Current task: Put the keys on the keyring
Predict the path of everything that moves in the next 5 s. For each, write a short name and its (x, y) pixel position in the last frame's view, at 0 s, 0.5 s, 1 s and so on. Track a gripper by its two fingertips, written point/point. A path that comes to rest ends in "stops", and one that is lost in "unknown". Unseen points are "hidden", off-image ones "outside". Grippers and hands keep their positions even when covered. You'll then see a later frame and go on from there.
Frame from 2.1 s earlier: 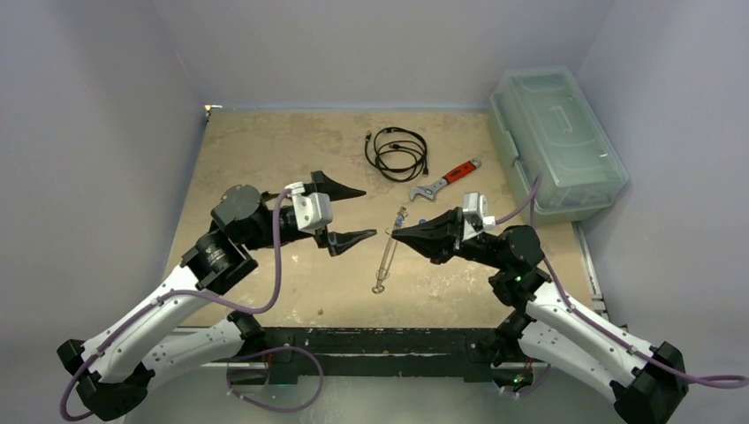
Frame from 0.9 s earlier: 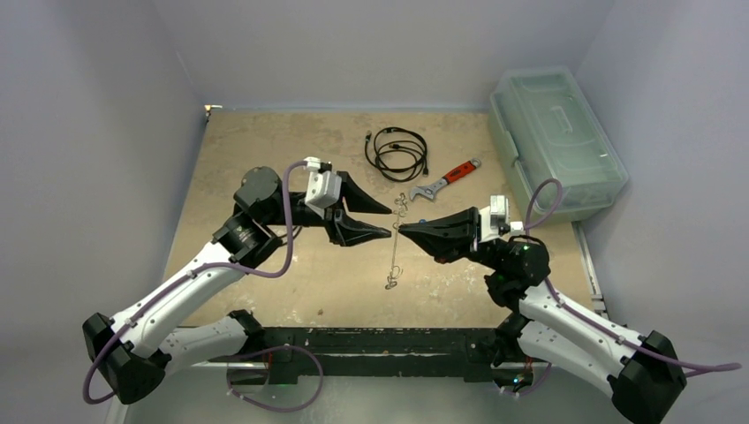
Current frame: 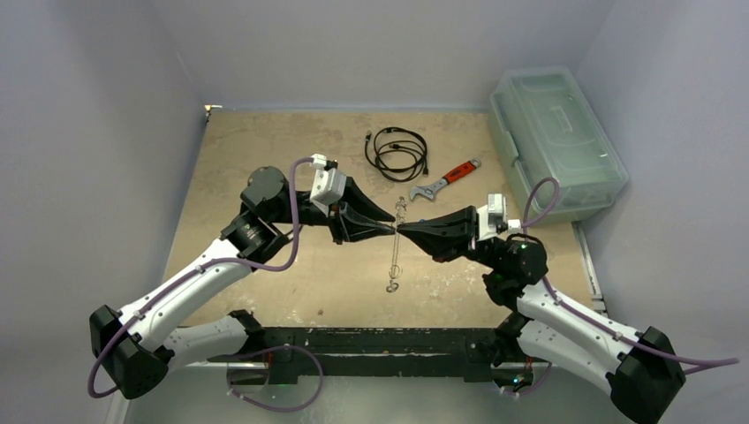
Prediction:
robot's right gripper: (399, 226)/(399, 226) (398, 226)/(398, 225) (397, 226)/(397, 226) (395, 224)/(395, 224) (392, 223)/(392, 222) (392, 224)/(392, 224) (392, 235)/(392, 232) (394, 250)/(394, 242) (396, 234)/(400, 217) (392, 226)/(394, 215) (390, 227)/(391, 222)

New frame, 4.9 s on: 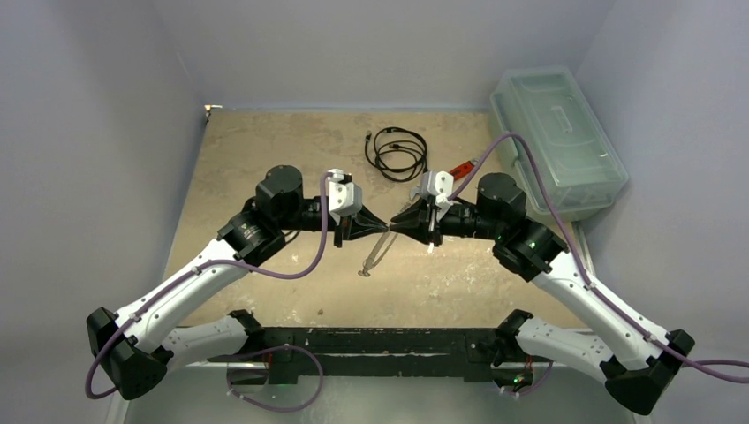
robot's left gripper: (388, 226)/(389, 228) (388, 228)/(388, 229) (382, 208)/(386, 231) (374, 206)/(376, 224) (388, 221)/(387, 234) (392, 223)/(391, 232) (393, 224)/(392, 230) (393, 219)/(393, 231) (389, 219)/(388, 234) (391, 222)/(390, 234) (392, 225)/(391, 231)

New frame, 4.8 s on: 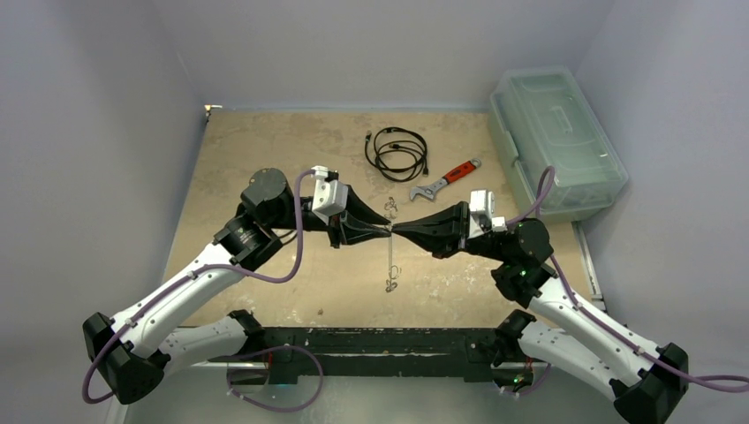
large metal keyring with small rings: (390, 244) (392, 244) (391, 242) (390, 240) (390, 237) (388, 233) (383, 232) stops
robot's left gripper: (392, 224)/(391, 232) (392, 224)/(391, 231) (391, 225)/(391, 229) (390, 227)/(390, 228) (389, 222)/(389, 224) (388, 216)/(388, 217) (382, 210)/(382, 212) (376, 217)/(377, 218) stops
robot's right gripper: (392, 227)/(392, 227) (392, 227)/(392, 227) (391, 226)/(391, 225) (390, 225)/(390, 224) (389, 229)/(391, 216) (394, 235)/(401, 208) (417, 200)/(443, 176) (419, 200)/(452, 199) (416, 212)/(450, 211) (409, 221)/(440, 218) (420, 232)/(435, 230)

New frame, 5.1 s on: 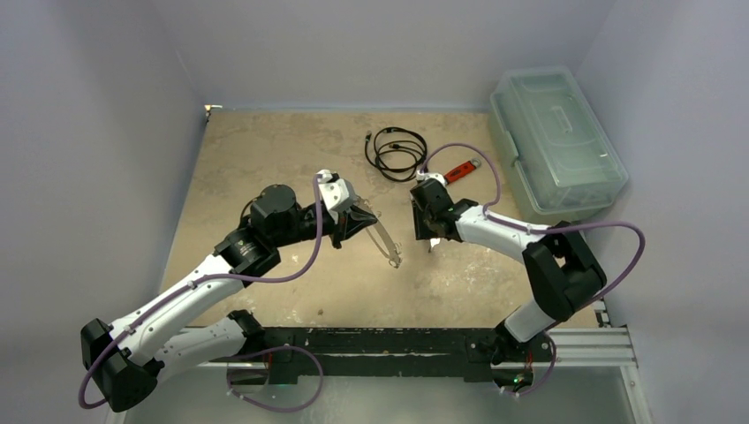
large metal keyring with small rings: (379, 233) (379, 234) (379, 234) (379, 234) (379, 234) (379, 234) (379, 234) (378, 235) (379, 239) (383, 247) (384, 252)
key with blue tag: (428, 235) (428, 235) (426, 235) (425, 233) (428, 235) (422, 233) (409, 218) (404, 216) (398, 223) (391, 236) (391, 230)
robot's left gripper: (376, 218)/(377, 219) (377, 219)/(377, 220) (377, 219)/(377, 221) (377, 220)/(378, 221) (377, 220)/(378, 221) (377, 220)/(378, 221) (377, 220)/(377, 221) (373, 219)/(374, 220) (373, 220)/(374, 221) (380, 233)/(381, 234) (384, 240)/(384, 241)
robot's right gripper: (420, 232)/(432, 231) (423, 234)/(431, 233) (425, 233)/(430, 232) (427, 231)/(428, 231) (428, 230)/(428, 230) (421, 224)/(421, 224) (412, 208)/(412, 208) (410, 205)/(410, 204) (406, 217)/(406, 217) (397, 231)/(397, 231) (396, 223)/(396, 223)

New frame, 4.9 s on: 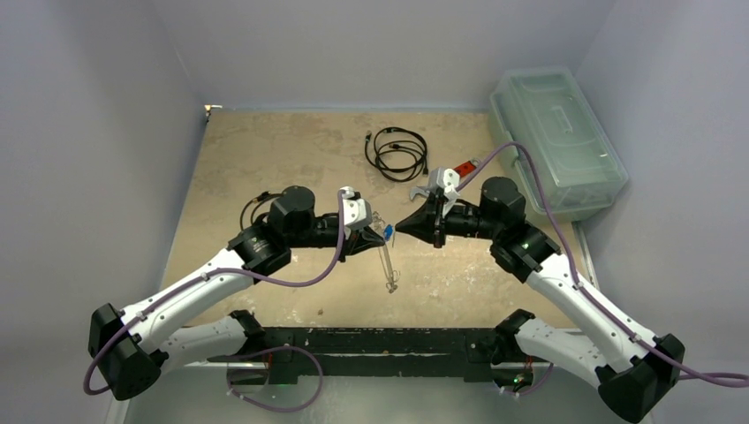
key with blue tag: (390, 233) (398, 207) (403, 229) (408, 241) (409, 244) (407, 244) (407, 243) (406, 243) (405, 241) (400, 235) (396, 232)
robot's left gripper: (384, 240)/(385, 242) (383, 238)/(384, 239) (381, 233)/(382, 234) (377, 229)/(377, 230) stops
robot's right gripper: (396, 226)/(396, 225) (407, 202)/(407, 201) (406, 216)/(407, 216) (397, 236)/(421, 236) (408, 233)/(426, 233) (402, 246)/(412, 243) (409, 242)/(417, 239) (411, 245)/(416, 243) (412, 243)/(412, 243) (407, 230)/(407, 230) (402, 228)/(402, 227)

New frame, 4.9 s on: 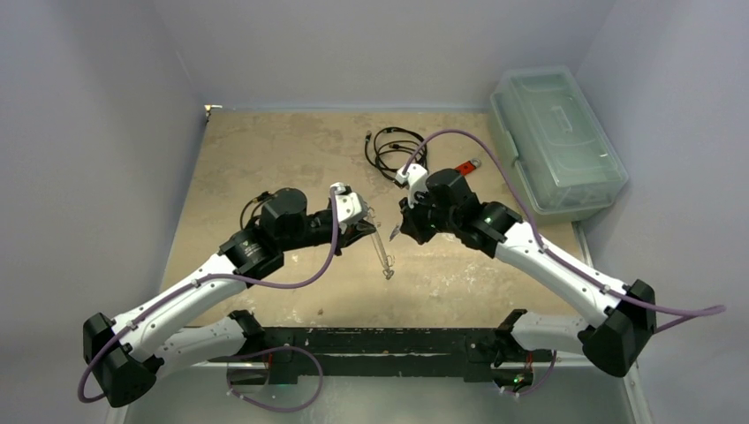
key with blue tag: (396, 232) (397, 233) (394, 236) (390, 240) (387, 240) stops
robot's right gripper: (402, 228)/(402, 228) (404, 226)/(404, 226) (400, 230)/(400, 230) (395, 234)/(395, 233) (390, 236)/(390, 236) (387, 236)/(387, 235) stops

